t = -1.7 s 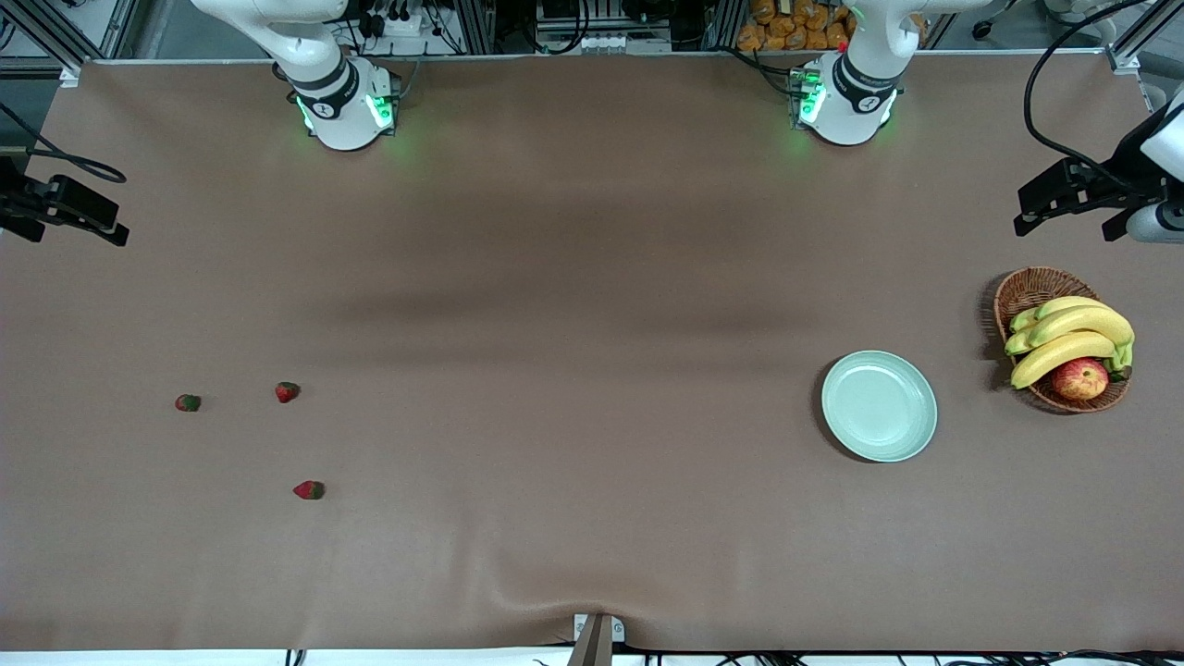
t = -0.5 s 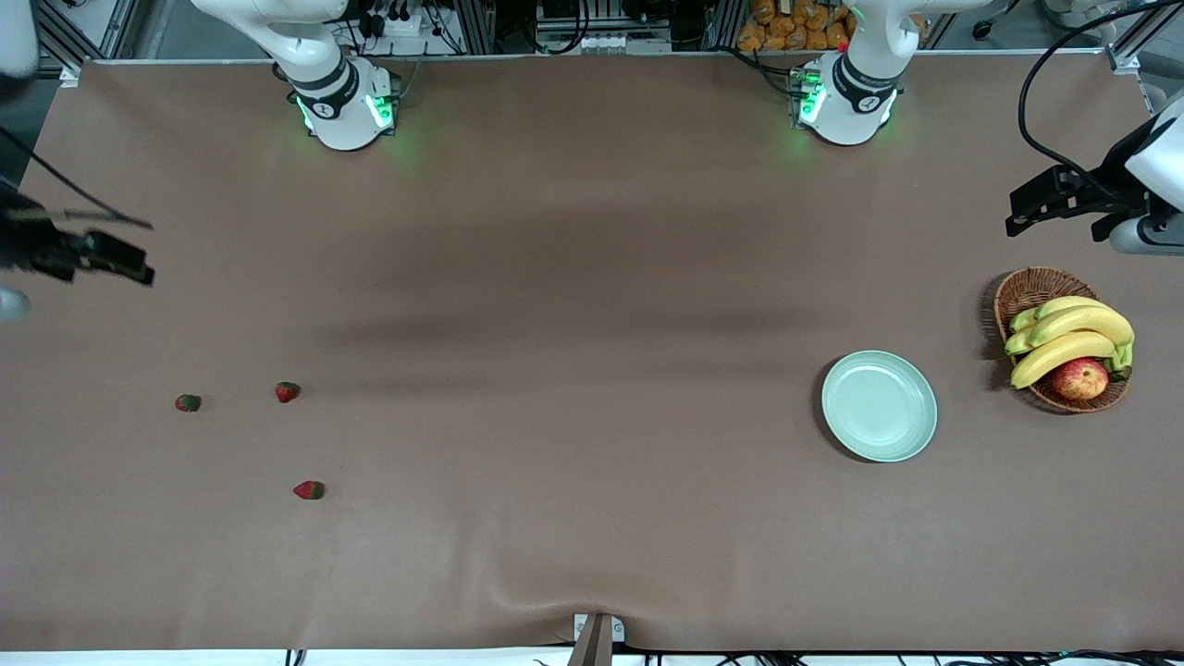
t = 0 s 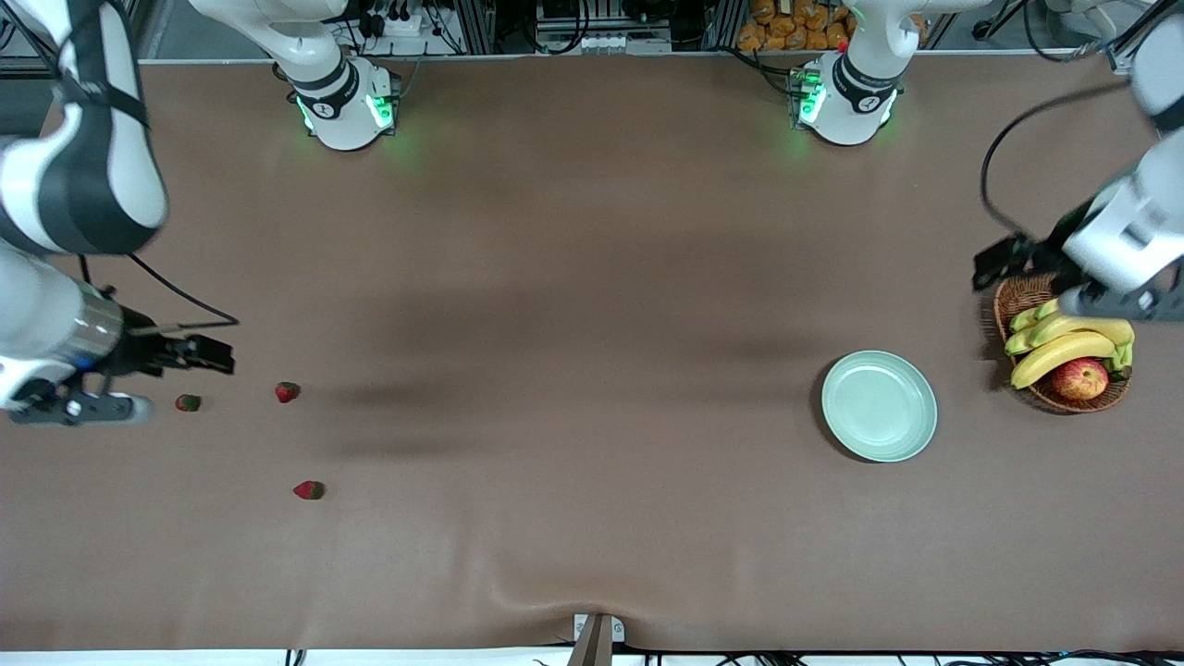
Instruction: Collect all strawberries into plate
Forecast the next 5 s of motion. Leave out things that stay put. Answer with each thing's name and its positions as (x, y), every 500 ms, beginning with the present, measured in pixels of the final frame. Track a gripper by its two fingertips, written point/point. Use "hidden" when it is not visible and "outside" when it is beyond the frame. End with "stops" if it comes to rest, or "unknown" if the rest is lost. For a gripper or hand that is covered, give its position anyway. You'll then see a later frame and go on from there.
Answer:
robot's left gripper: (978, 285)/(1050, 288) (945, 357)/(1007, 358) (938, 361)/(1003, 357) (919, 333)/(989, 334) (915, 339)/(984, 340) (906, 338)/(975, 339) (882, 337)/(951, 336) (874, 337)/(942, 337) (859, 338)/(926, 338) stops
robot's right gripper: (163, 369)/(228, 366) (204, 432)/(264, 414) (233, 476)/(286, 443) (269, 509)/(311, 467) (283, 502)/(320, 461) (290, 501)/(325, 460) (291, 503)/(327, 462) (294, 505)/(328, 467) (308, 495)/(321, 482) (313, 496)/(326, 482) (390, 487)/(402, 471)

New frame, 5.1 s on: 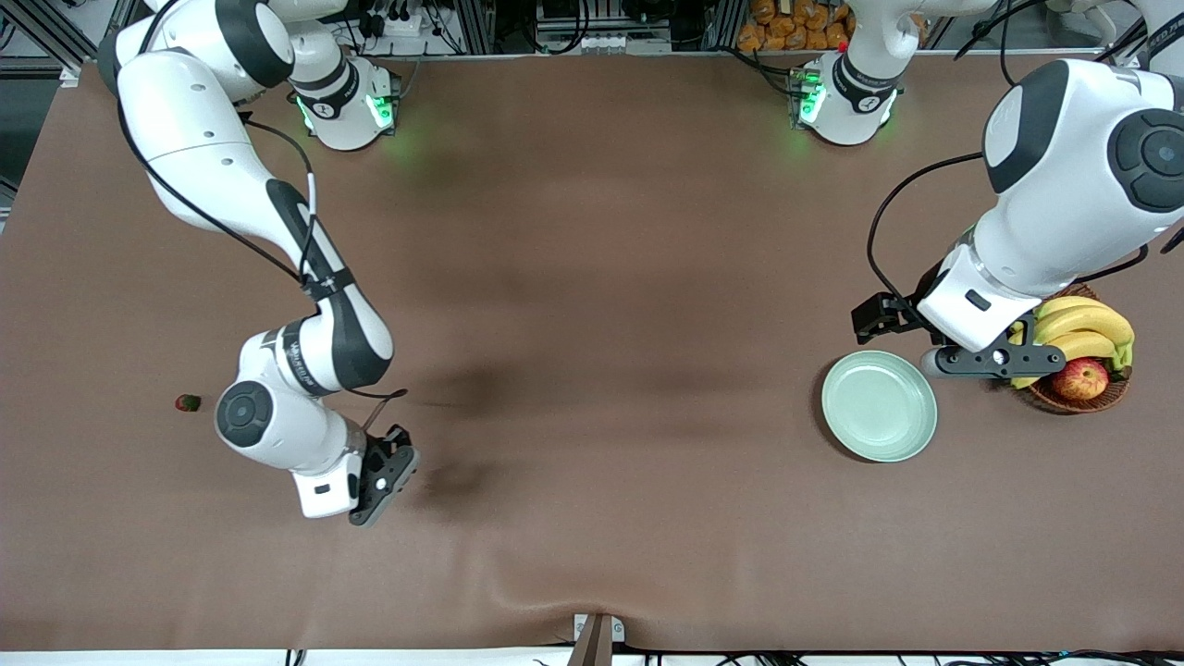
robot's left gripper: (860, 339)/(928, 338) (865, 340)/(933, 339) (866, 341)/(934, 339) (867, 340)/(934, 339) (859, 332)/(926, 330) (828, 332)/(893, 331) (709, 367)/(762, 353) (666, 375)/(702, 341) (669, 385)/(692, 345) (672, 383)/(685, 351) (673, 378)/(681, 359)
robot's right gripper: (398, 485)/(410, 469) (486, 461)/(497, 445) (590, 429)/(599, 412) (672, 383)/(678, 368) (680, 381)/(689, 358) (643, 416)/(667, 370) (487, 465)/(527, 422) (358, 449)/(410, 418) (263, 411)/(320, 400) (229, 381)/(281, 385) (247, 370)/(294, 377)

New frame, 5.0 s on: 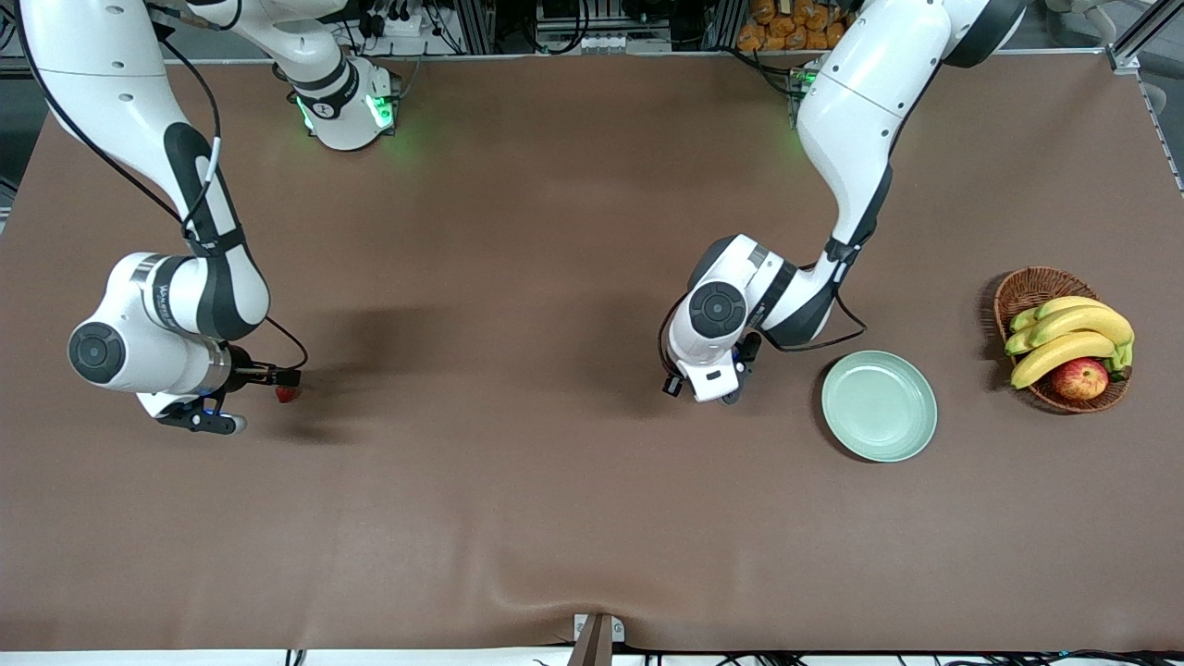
robot's left gripper: (673, 378)/(681, 359) (692, 388)/(699, 374) (819, 409)/(831, 397) (871, 417)/(898, 397) (883, 429)/(925, 398) (894, 400)/(945, 368) (908, 389)/(960, 359) (899, 389)/(951, 360) (856, 395)/(903, 363) (783, 414)/(820, 376) (719, 421)/(749, 380)
robot's right gripper: (247, 370)/(294, 377) (245, 381)/(291, 389) (252, 383)/(297, 392) (260, 384)/(295, 391) (274, 387)/(289, 390) (334, 387)/(351, 382) (470, 381)/(483, 367) (569, 396)/(578, 382) (605, 399)/(613, 385) (610, 395)/(621, 374) (605, 410)/(630, 368)

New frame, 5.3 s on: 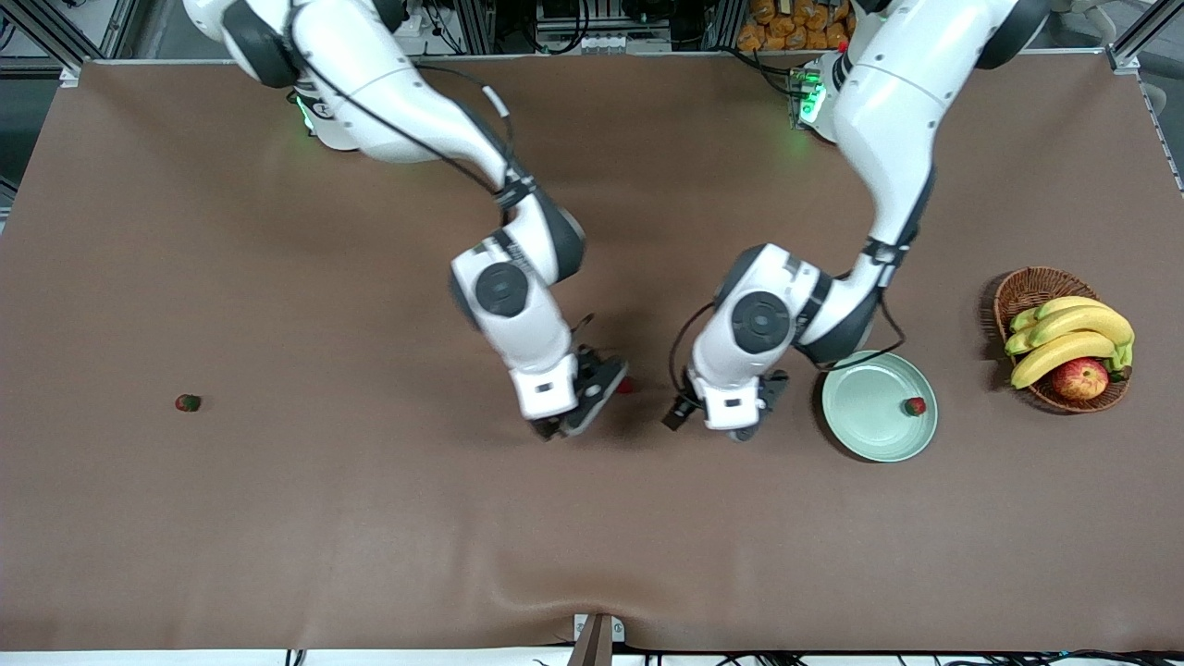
red strawberry: (625, 385) hidden hidden hidden hidden hidden hidden hidden (851, 424) stops
robot's left gripper: (672, 417)/(700, 378) (615, 406)/(637, 372) (606, 395)/(623, 369) (612, 389)/(620, 376) (656, 421)/(665, 407) (764, 435)/(775, 422) (834, 425)/(847, 414) (856, 425)/(878, 407) (877, 413)/(925, 381) (913, 355)/(975, 329) (936, 349)/(997, 326)
robot's right gripper: (560, 432)/(591, 391) (402, 466)/(448, 434) (262, 441)/(312, 425) (159, 399)/(206, 401) (130, 377)/(172, 387) (139, 393)/(182, 405) (160, 402)/(203, 409) (168, 400)/(211, 407) (174, 401)/(207, 406) (185, 401)/(203, 404) (223, 422)/(242, 419)

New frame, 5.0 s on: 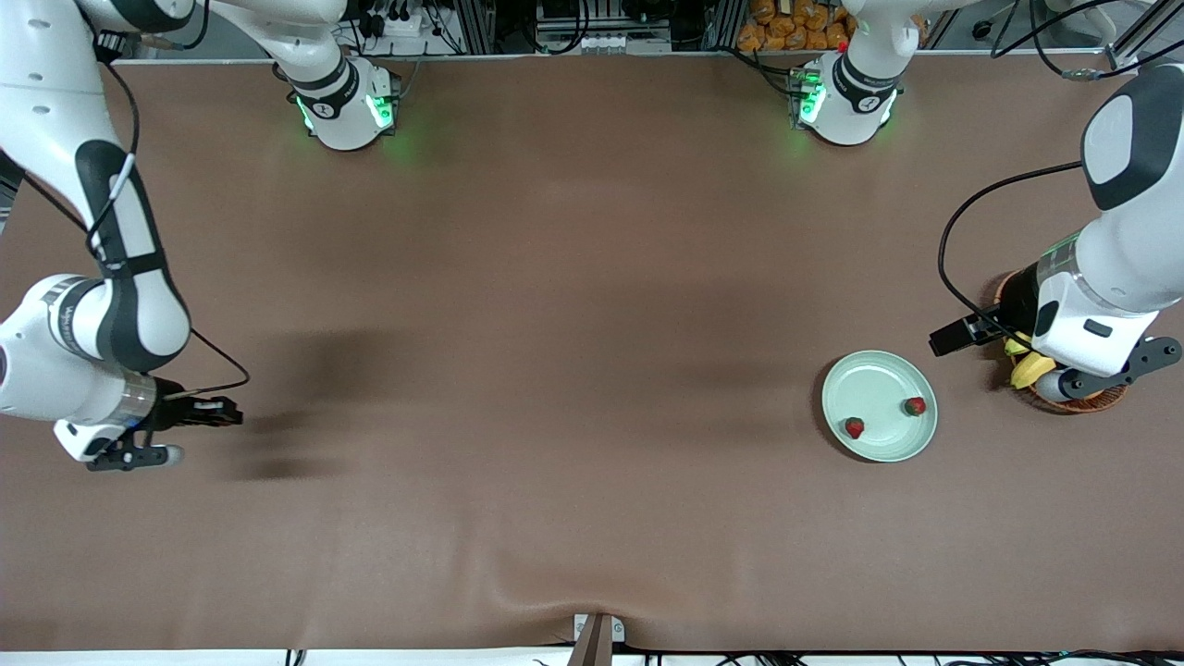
strawberry with green top: hidden (337, 429) hidden hidden hidden (631, 385) (631, 385) (631, 385) hidden hidden hidden
robot's left gripper: (936, 349)/(998, 326) (933, 346)/(995, 323) (932, 345)/(994, 322) (930, 343)/(992, 321) (921, 336)/(984, 314) (837, 339)/(898, 319) (732, 368)/(784, 355) (649, 395)/(694, 388) (621, 391)/(659, 388) (615, 388)/(648, 387) (623, 390)/(639, 389)
robot's right gripper: (221, 421)/(240, 418) (347, 438)/(366, 425) (526, 423)/(539, 406) (615, 394)/(625, 376) (625, 396)/(635, 375) (597, 428)/(623, 385) (424, 494)/(469, 456) (234, 468)/(293, 443) (139, 377)/(202, 362) (109, 295)/(178, 290) (59, 229)/(134, 231)

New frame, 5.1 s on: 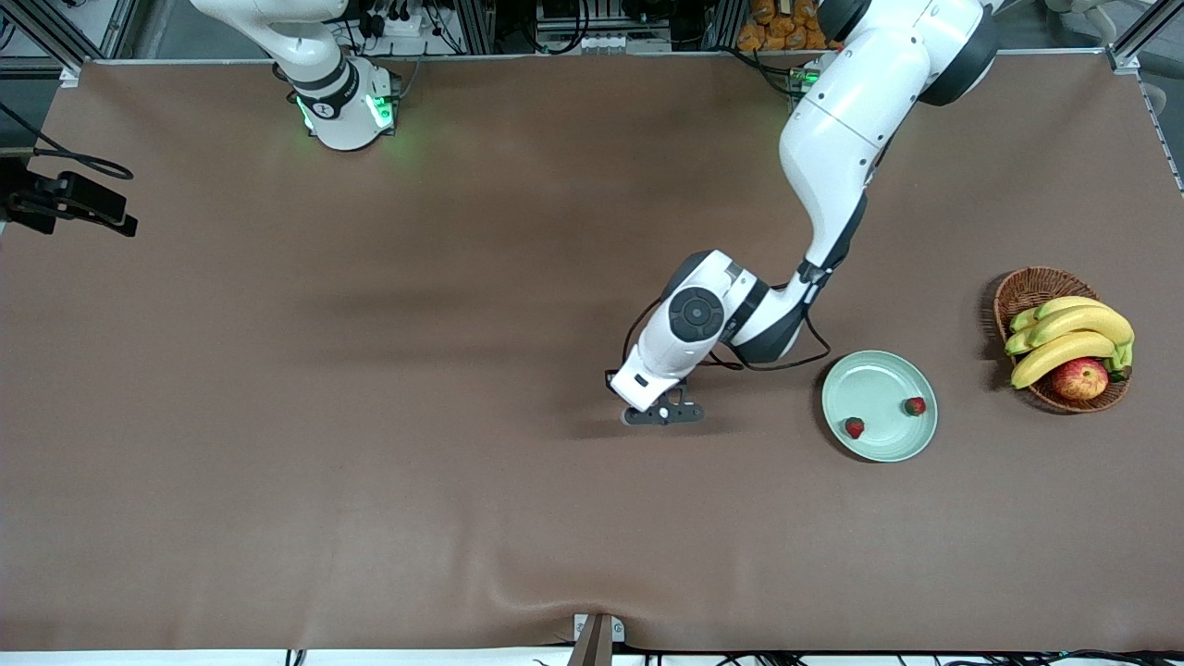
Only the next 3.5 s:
strawberry with green top: hidden hidden hidden (862, 400) (845, 390) (843, 395) stops
robot's left gripper: (625, 393)/(641, 392) (734, 426)/(752, 423) (833, 417)/(849, 412) (861, 410)/(884, 401) (906, 428)/(954, 406) (975, 374)/(1040, 357) (977, 297)/(1054, 292) (967, 248)/(1043, 244)
robot's right gripper: (59, 228)/(134, 230) (54, 236)/(130, 239) (53, 250)/(129, 253) (54, 253)/(129, 257) (50, 253)/(125, 257) (34, 253)/(109, 259) (40, 255)/(115, 260) (46, 256)/(122, 260)

